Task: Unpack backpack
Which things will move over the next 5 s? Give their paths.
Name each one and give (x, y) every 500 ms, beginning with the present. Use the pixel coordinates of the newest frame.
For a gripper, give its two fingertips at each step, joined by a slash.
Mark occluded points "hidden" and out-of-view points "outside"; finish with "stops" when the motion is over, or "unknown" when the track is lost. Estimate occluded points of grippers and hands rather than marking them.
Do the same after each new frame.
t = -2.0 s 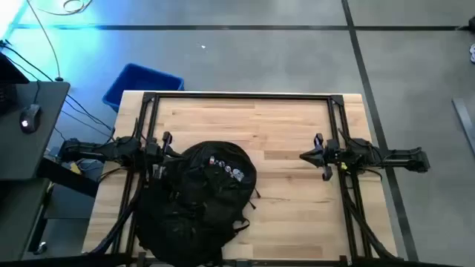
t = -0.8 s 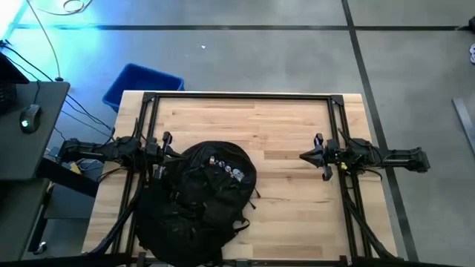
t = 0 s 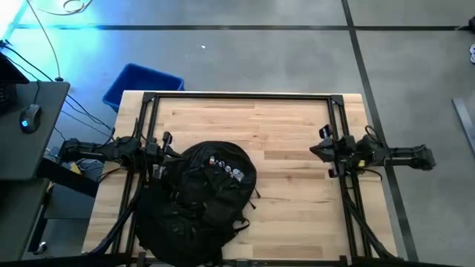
black backpack with pins: (194, 204) (194, 204) (194, 204) (190, 202) (203, 185) (210, 169) (215, 154) (213, 155) (211, 157) (208, 159) (205, 161)
robot's left gripper: (186, 159)/(186, 159) (186, 159)/(186, 159) (184, 152)/(184, 152) (189, 155)/(189, 155) (189, 161)/(189, 161) (180, 153)/(180, 153) (190, 166)/(190, 166) (213, 193)/(213, 193) (235, 191)/(235, 194) (234, 189)/(234, 198) (230, 184)/(230, 185)
robot's right gripper: (308, 149)/(308, 149) (278, 157)/(276, 150) (258, 179)/(250, 170) (239, 179)/(235, 173) (238, 152)/(238, 151) (262, 123)/(262, 122) (247, 188)/(247, 187) (243, 188)/(243, 187) (245, 185)/(245, 184) (238, 191)/(238, 190) (240, 198)/(239, 192)

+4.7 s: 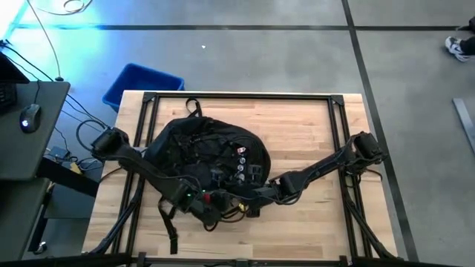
black backpack with pins: (207, 159) (204, 161) (201, 163) (222, 154) (249, 145) (237, 155) (237, 154) (233, 153) stops
robot's left gripper: (234, 184)/(233, 193) (222, 189)/(222, 190) (201, 203)/(201, 203) (200, 159)/(202, 161) (201, 162)/(205, 166) (202, 199)/(204, 205) (213, 192)/(215, 197) (199, 186)/(200, 188) (197, 190)/(197, 190) (198, 192)/(199, 192) (201, 193)/(201, 193)
robot's right gripper: (237, 192)/(237, 190) (248, 201)/(245, 192) (250, 197)/(246, 189) (261, 174)/(261, 174) (248, 183)/(248, 183) (208, 203)/(206, 195) (243, 207)/(240, 194) (270, 163)/(273, 155) (250, 175)/(251, 168) (257, 156)/(260, 149) (256, 159)/(256, 158)

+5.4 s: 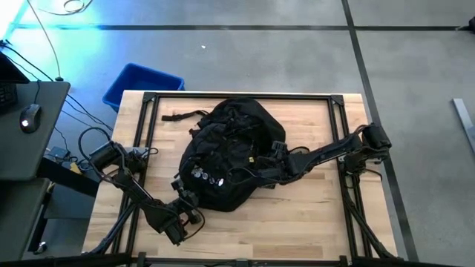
black backpack with pins: (232, 154) (233, 154) (234, 155) (235, 155) (241, 159) (235, 149) (235, 156) (223, 170) (223, 175) (222, 180) (222, 180)
robot's left gripper: (201, 191)/(202, 192) (202, 192)/(202, 192) (202, 193)/(202, 193) (204, 193)/(205, 194) (213, 196)/(213, 196) (210, 190)/(210, 190) (211, 195)/(211, 195) (229, 218)/(229, 219) (233, 182)/(232, 189) (240, 167)/(235, 173) (223, 159)/(218, 165)
robot's right gripper: (265, 162)/(265, 159) (257, 159)/(255, 149) (254, 163)/(253, 159) (260, 169)/(260, 169) (249, 180)/(249, 179) (240, 154)/(240, 154) (255, 168)/(255, 168) (245, 177)/(245, 177) (244, 183)/(244, 183) (247, 184)/(247, 184) (252, 180)/(252, 180)

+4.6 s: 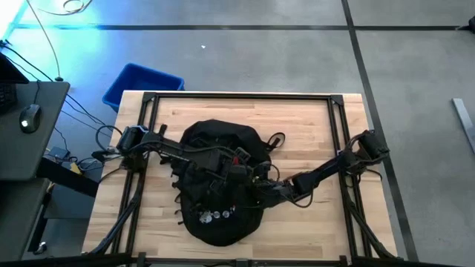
black backpack with pins: (222, 181) (222, 179) (223, 178) (223, 176) (221, 175) (212, 162) (211, 160) (211, 161) (214, 162) (217, 160) (217, 154)
robot's left gripper: (240, 165)/(235, 172) (230, 160)/(225, 167) (249, 158)/(244, 163) (239, 150)/(239, 150) (232, 144)/(232, 144) (210, 126)/(210, 126) (205, 137)/(205, 138) (242, 174)/(240, 181) (259, 177)/(254, 185) (259, 175)/(258, 176) (263, 151)/(263, 151)
robot's right gripper: (248, 183)/(248, 183) (251, 181)/(251, 181) (249, 182)/(249, 182) (251, 182)/(251, 182) (256, 187)/(256, 187) (261, 206)/(261, 206) (263, 195)/(263, 195) (262, 194)/(262, 194) (264, 202)/(264, 202) (261, 205)/(261, 205) (238, 220)/(238, 220)

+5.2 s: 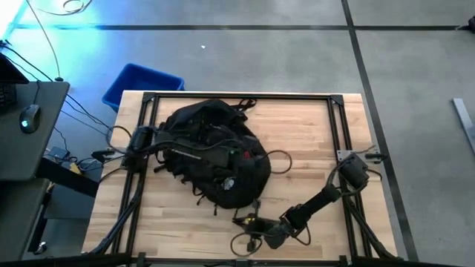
black backpack with pins: (215, 152) (209, 169) (208, 171) (210, 173) (211, 174) (211, 175) (211, 175) (211, 174) (229, 179) (240, 183) (241, 180)
robot's left gripper: (257, 152)/(257, 152) (219, 190)/(218, 192) (201, 199)/(201, 203) (225, 232)/(226, 242) (231, 230)/(235, 238) (233, 235)/(233, 235) (225, 239)/(225, 239) (219, 236)/(219, 236) (191, 196)/(191, 196) (187, 196)/(187, 196) (214, 229)/(217, 237)
robot's right gripper: (233, 224)/(233, 224) (228, 229)/(228, 229) (226, 223)/(226, 223) (224, 240)/(224, 240) (227, 242)/(227, 242) (228, 243)/(228, 241) (238, 243)/(237, 233) (237, 229)/(237, 229) (249, 236)/(249, 236) (257, 243)/(257, 243) (254, 238)/(254, 238)

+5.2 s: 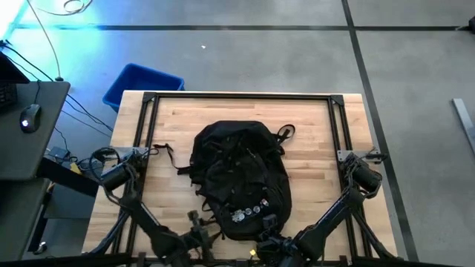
black backpack with pins: (241, 179) (245, 178) (249, 177) (246, 176) (240, 177) (236, 184) (235, 186) (233, 180) (230, 172) (228, 170) (219, 162)
robot's left gripper: (220, 220)/(223, 230) (218, 217)/(220, 222) (221, 212)/(221, 214) (199, 175)/(200, 176) (187, 172)/(190, 175) (208, 220)/(210, 230) (236, 228)/(234, 238) (235, 199)/(235, 200) (218, 176)/(219, 176) (218, 183)/(218, 183) (206, 174)/(206, 174)
robot's right gripper: (254, 238)/(254, 237) (254, 239)/(254, 238) (254, 239)/(254, 238) (255, 241)/(255, 240) (255, 240)/(255, 240) (254, 242)/(254, 241) (254, 242)/(254, 241) (250, 235)/(250, 232) (261, 244)/(260, 235) (257, 207)/(258, 199) (264, 188)/(262, 176)

